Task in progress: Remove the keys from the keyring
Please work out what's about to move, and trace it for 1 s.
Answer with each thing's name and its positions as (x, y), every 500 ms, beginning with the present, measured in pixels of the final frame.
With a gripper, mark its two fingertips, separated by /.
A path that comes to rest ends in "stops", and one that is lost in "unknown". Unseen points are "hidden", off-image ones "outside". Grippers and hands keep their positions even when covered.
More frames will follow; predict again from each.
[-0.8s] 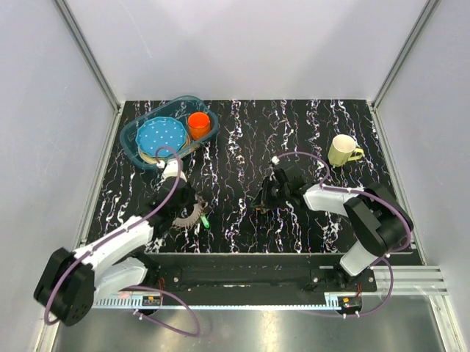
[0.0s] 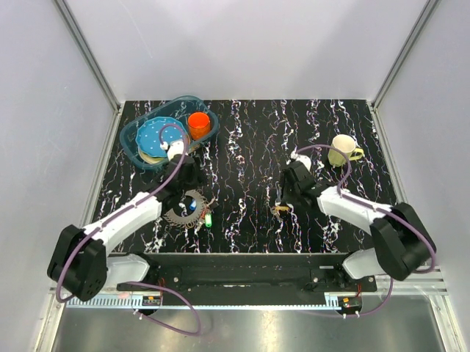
robot's left gripper: (186, 179)/(205, 174) (184, 156)/(206, 159) (186, 157)/(207, 165)
robot's right gripper: (280, 196)/(292, 197) (278, 163)/(301, 161) (287, 160)/(310, 158)

